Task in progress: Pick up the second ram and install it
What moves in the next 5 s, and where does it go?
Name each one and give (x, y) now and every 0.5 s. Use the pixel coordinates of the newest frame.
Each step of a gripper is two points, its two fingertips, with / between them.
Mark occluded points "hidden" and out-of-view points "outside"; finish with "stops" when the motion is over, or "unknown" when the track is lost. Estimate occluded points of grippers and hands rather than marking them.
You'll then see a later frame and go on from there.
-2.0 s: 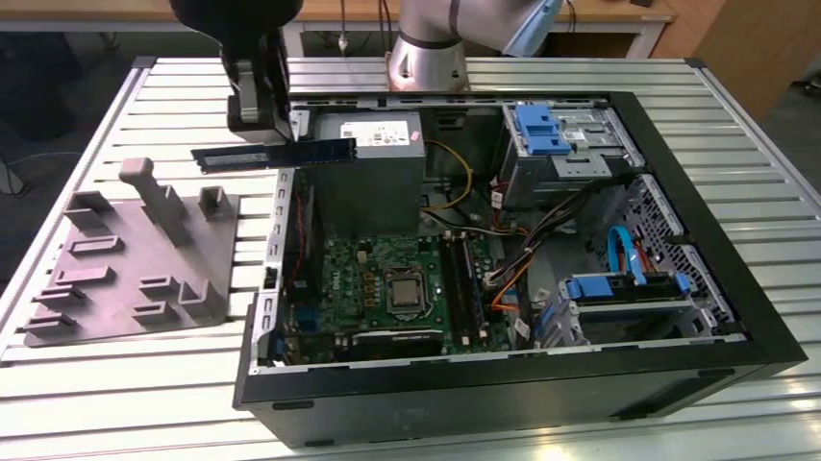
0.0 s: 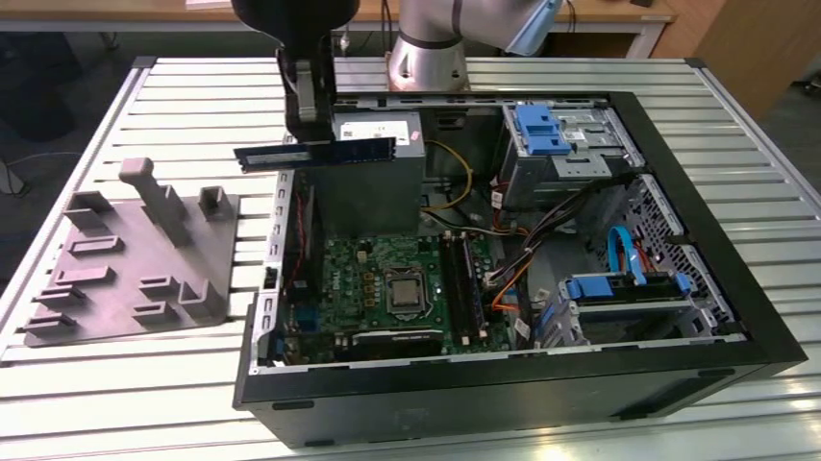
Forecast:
blue RAM stick: (316, 155) (323, 155) (331, 155) (341, 155) (349, 155) (357, 154) (364, 154) (370, 154) (376, 154) (381, 155) (385, 159)
gripper: (325, 161)/(325, 164) (332, 161)/(332, 164) (340, 160)/(340, 164) (349, 160)/(350, 163) (358, 160)/(358, 163) (366, 159)/(366, 163) (373, 159)/(373, 162) (380, 159)/(381, 162) (386, 159)/(387, 162) (392, 158)/(392, 162) (396, 160)/(397, 163)

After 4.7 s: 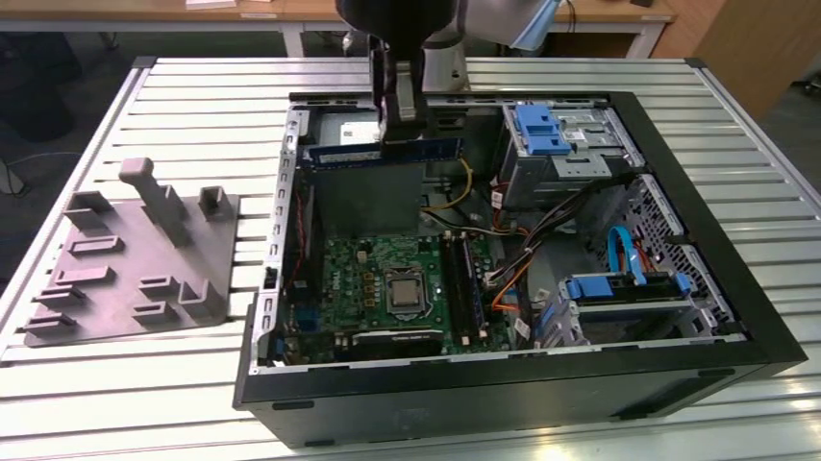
blue RAM stick: (384, 155) (387, 161) (390, 168) (393, 174) (394, 177) (400, 179) (408, 182) (410, 187) (412, 192) (414, 197) (416, 202)
gripper: (394, 159)/(394, 162) (397, 163)/(398, 166) (402, 172)/(402, 175) (403, 178)/(403, 181) (404, 182)/(404, 185) (411, 184)/(411, 187) (418, 187)/(418, 190) (420, 191)/(420, 194) (421, 196)/(421, 199) (424, 200)/(424, 203) (427, 206)/(427, 209)

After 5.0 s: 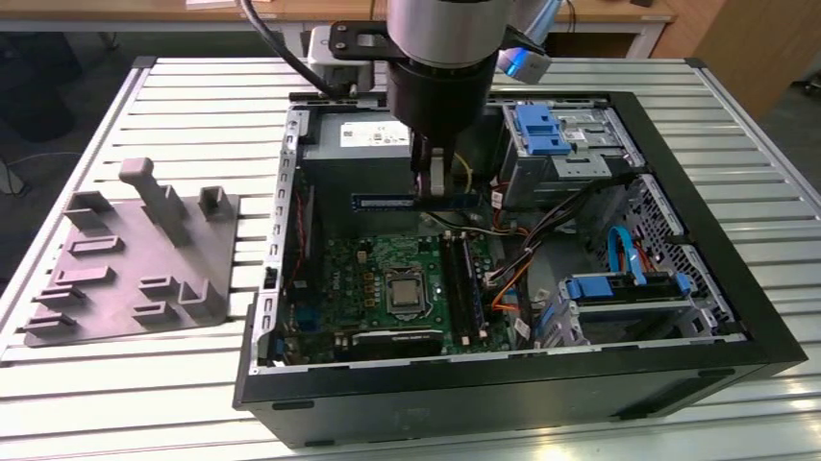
blue RAM stick: (416, 202) (422, 208) (425, 214) (425, 219) stops
gripper: (427, 206)/(427, 209) (433, 210)/(433, 213) (436, 215)/(436, 218) (436, 222)/(436, 225) stops

